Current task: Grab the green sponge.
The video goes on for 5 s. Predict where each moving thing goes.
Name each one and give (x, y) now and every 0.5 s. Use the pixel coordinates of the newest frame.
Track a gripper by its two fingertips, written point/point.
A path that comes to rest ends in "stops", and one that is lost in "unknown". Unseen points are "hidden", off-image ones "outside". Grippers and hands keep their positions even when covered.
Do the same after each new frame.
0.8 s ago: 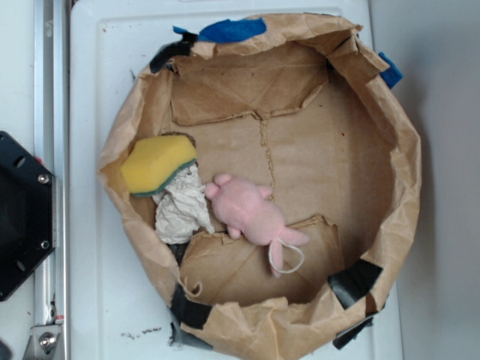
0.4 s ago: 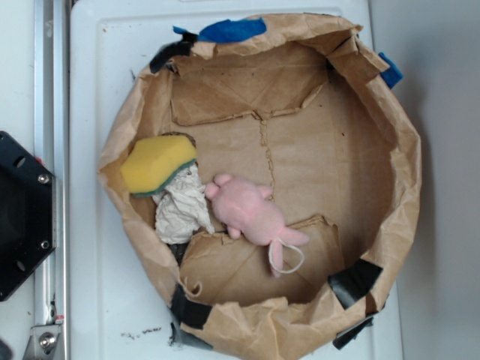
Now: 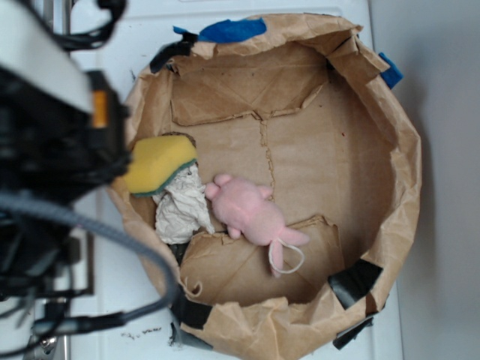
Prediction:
yellow and green sponge: (158, 164) (158, 164) (158, 164) hidden hidden hidden (173, 149) (194, 131) (185, 141) (176, 150) (176, 148)
robot's right gripper: (79, 135)/(79, 252) (240, 94)/(239, 182) (239, 88)/(239, 174) (226, 138)/(221, 220) (217, 180)/(207, 258) (189, 178)/(182, 257) (156, 99)/(154, 169) (176, 88)/(177, 155) (175, 107)/(177, 177) (175, 115)/(179, 188) (185, 101)/(193, 171)

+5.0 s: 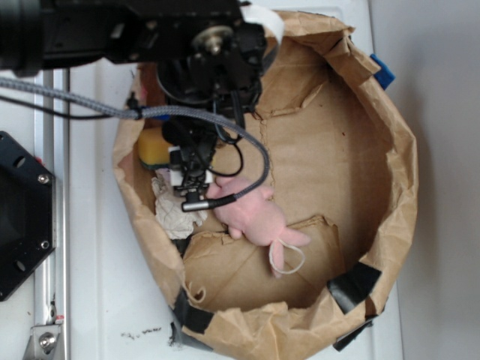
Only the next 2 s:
robot's right gripper: (185, 101)/(193, 171) (177, 121)/(178, 188) (191, 142)/(190, 199) (199, 149)/(199, 183) (199, 127)/(202, 156)

